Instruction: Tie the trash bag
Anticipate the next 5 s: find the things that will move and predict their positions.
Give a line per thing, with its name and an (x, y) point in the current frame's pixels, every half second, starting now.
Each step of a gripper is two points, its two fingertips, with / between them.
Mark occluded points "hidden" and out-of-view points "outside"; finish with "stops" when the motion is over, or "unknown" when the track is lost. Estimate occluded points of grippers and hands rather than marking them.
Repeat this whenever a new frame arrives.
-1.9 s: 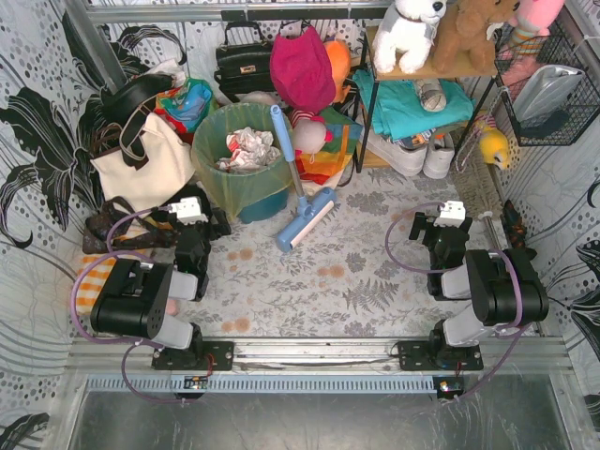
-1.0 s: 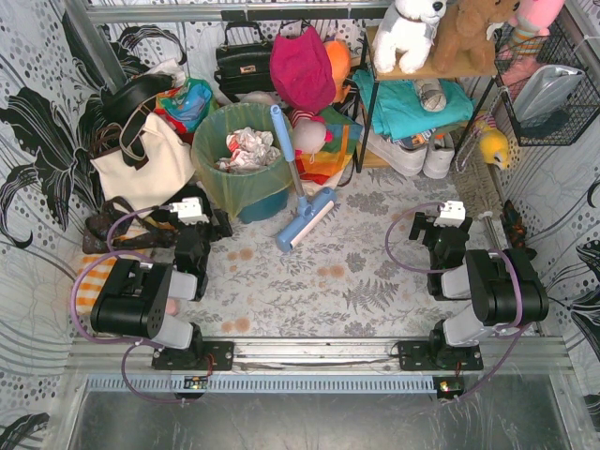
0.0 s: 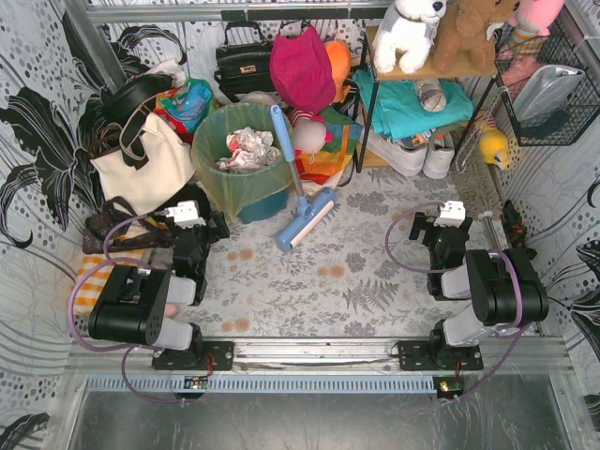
blue sponge mop: (300, 192) (300, 192) (300, 192) (300, 192) (300, 192) (300, 192) (300, 192) (303, 190) (326, 174) (392, 163) (429, 155)
robot's left gripper: (190, 214)/(220, 210) (189, 207)/(220, 200) (177, 204)/(209, 194) (166, 191)/(202, 182) (164, 195)/(200, 188) stops
robot's right gripper: (418, 216)/(449, 220) (417, 206)/(449, 207) (384, 193)/(411, 180) (335, 192)/(354, 170) (299, 194)/(314, 174) (295, 192)/(304, 182) (290, 188)/(296, 181) (294, 187)/(296, 183) (320, 172)/(323, 169) (389, 159)/(393, 158) (431, 151)/(435, 151)

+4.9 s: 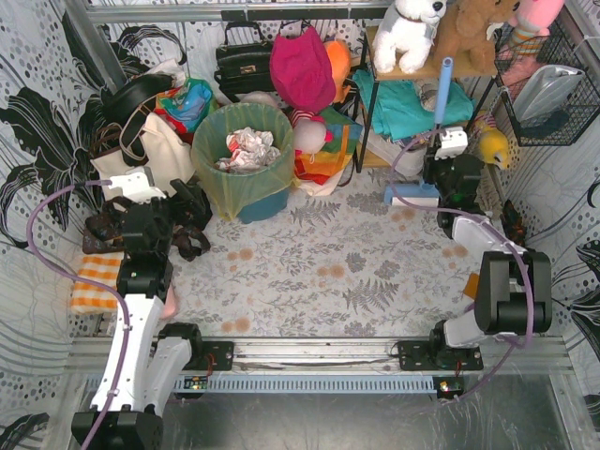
teal trash bin: (247, 163) (247, 163) (247, 163) (247, 163) (247, 163) (247, 163) (247, 163) (247, 163) (247, 163) (261, 172) (283, 206)
yellow trash bag with crumpled paper: (243, 157) (243, 157) (243, 157) (243, 157) (243, 157) (243, 157) (243, 157) (243, 157) (246, 158) (258, 169) (280, 204)
robot's left gripper: (165, 193)/(198, 185) (165, 193)/(198, 185) (167, 194)/(199, 185) (167, 197)/(199, 188) (160, 183)/(191, 167) (177, 173)/(199, 156) (190, 168)/(201, 158) (193, 162)/(201, 156) (197, 158)/(199, 156) (218, 159)/(218, 159) (235, 172)/(239, 171)
robot's right gripper: (426, 152)/(431, 152) (437, 151)/(441, 151) (430, 148)/(448, 147) (437, 144)/(468, 145) (384, 134)/(405, 138) (315, 119)/(329, 121) (287, 115)/(298, 117) (281, 121)/(289, 122) (283, 121)/(284, 121) (298, 143)/(299, 143) (318, 164)/(319, 164)

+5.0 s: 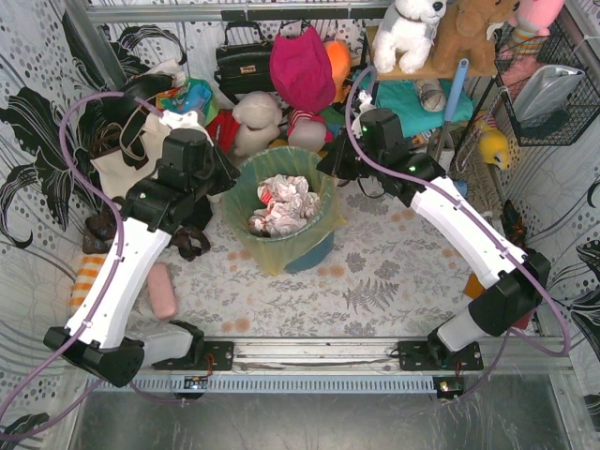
teal trash bin: (284, 208) (293, 209) (298, 208) (301, 208) (303, 207) (308, 206) (326, 224) (330, 241) stops
yellow trash bag with crumpled paper: (281, 206) (291, 205) (296, 203) (299, 203) (301, 202) (306, 201) (326, 219) (329, 237) (329, 242) stops
robot's left gripper: (234, 172)/(238, 171) (223, 202)/(234, 197) (235, 209)/(246, 205) (242, 207)/(255, 201) (250, 207)/(259, 203) (253, 204)/(257, 203) (279, 208)/(283, 207) (278, 231)/(281, 230) (270, 224)/(292, 222) (224, 229)/(248, 220) (251, 268)/(268, 262)
robot's right gripper: (318, 165)/(319, 165) (341, 183)/(344, 184) (332, 173)/(348, 175) (332, 161)/(347, 159) (332, 166)/(342, 164) (340, 171)/(341, 171) (378, 197)/(378, 197) (375, 225)/(375, 225) (368, 210)/(385, 212) (415, 210)/(433, 214) (409, 256)/(420, 259)

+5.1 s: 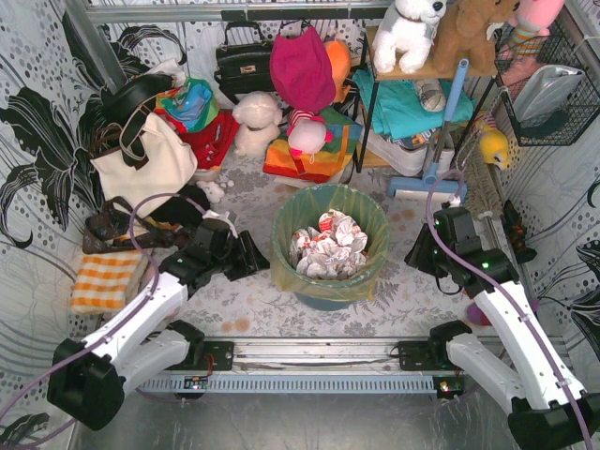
robot's left gripper: (257, 271)/(272, 266) (271, 277)/(284, 272) (278, 282)/(287, 280) (277, 280)/(286, 278) (277, 280)/(288, 278) (276, 281)/(285, 279) (271, 269)/(271, 269) (268, 244)/(268, 244) (271, 237)/(271, 237) (280, 228)/(280, 228) (299, 224)/(299, 224)
robot's right gripper: (406, 258)/(416, 262) (399, 264)/(406, 268) (387, 274)/(393, 277) (371, 277)/(377, 282) (364, 282)/(369, 286) (367, 285)/(368, 285) (381, 276)/(381, 276) (387, 243)/(387, 243) (388, 229)/(388, 229) (381, 219)/(381, 219) (359, 214)/(359, 214)

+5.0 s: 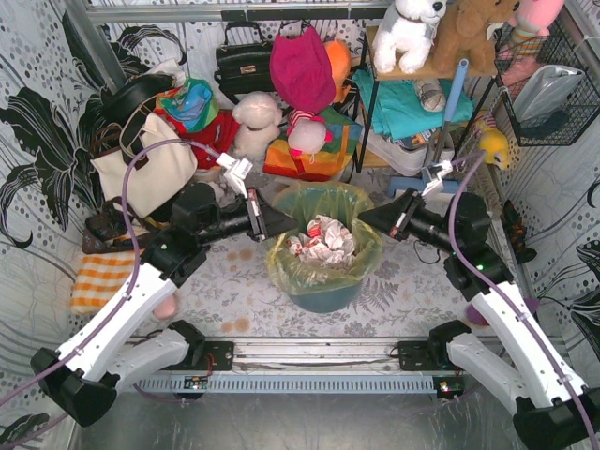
teal trash bin: (324, 249) (302, 261) (311, 263) stops
yellow trash bag with crumpled paper: (323, 238) (311, 247) (319, 246) (317, 241) (314, 239) (314, 237) (317, 237) (317, 234) (314, 231) stops
robot's left gripper: (301, 224)/(301, 224) (322, 215)/(322, 215) (320, 190)/(320, 190) (294, 180)/(294, 180) (304, 166)/(304, 166) (303, 178)/(303, 178) (287, 186)/(296, 201) (302, 193)/(312, 207) (273, 137)/(282, 157) (288, 168)/(300, 177) (257, 168)/(257, 168)
robot's right gripper: (357, 215)/(357, 215) (328, 211)/(328, 211) (340, 190)/(340, 190) (345, 175)/(345, 175) (331, 148)/(331, 148) (353, 150)/(353, 150) (342, 179)/(349, 171) (334, 186)/(338, 181) (357, 136)/(358, 127) (345, 161)/(348, 157) (362, 154)/(362, 154)

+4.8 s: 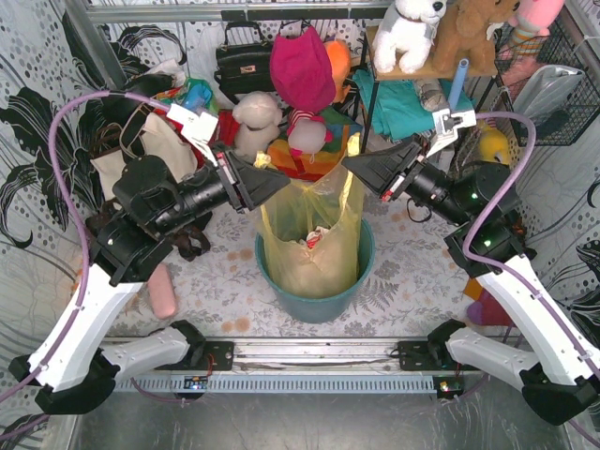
robot's left gripper: (284, 174)/(288, 177) (217, 176)/(217, 176) (221, 183)/(225, 183) (255, 176)/(266, 180) (248, 157)/(267, 164) (254, 165)/(268, 168) (244, 168)/(254, 170) (250, 174)/(258, 177) (266, 169)/(267, 170) (202, 127)/(208, 130) (265, 139)/(284, 149)
robot's right gripper: (344, 158)/(344, 158) (404, 164)/(404, 164) (408, 170)/(408, 170) (352, 178)/(359, 170) (377, 180)/(386, 168) (349, 165)/(352, 161) (347, 160)/(349, 156) (345, 158)/(348, 154) (341, 143)/(342, 143) (372, 130)/(373, 125) (358, 145)/(360, 142)

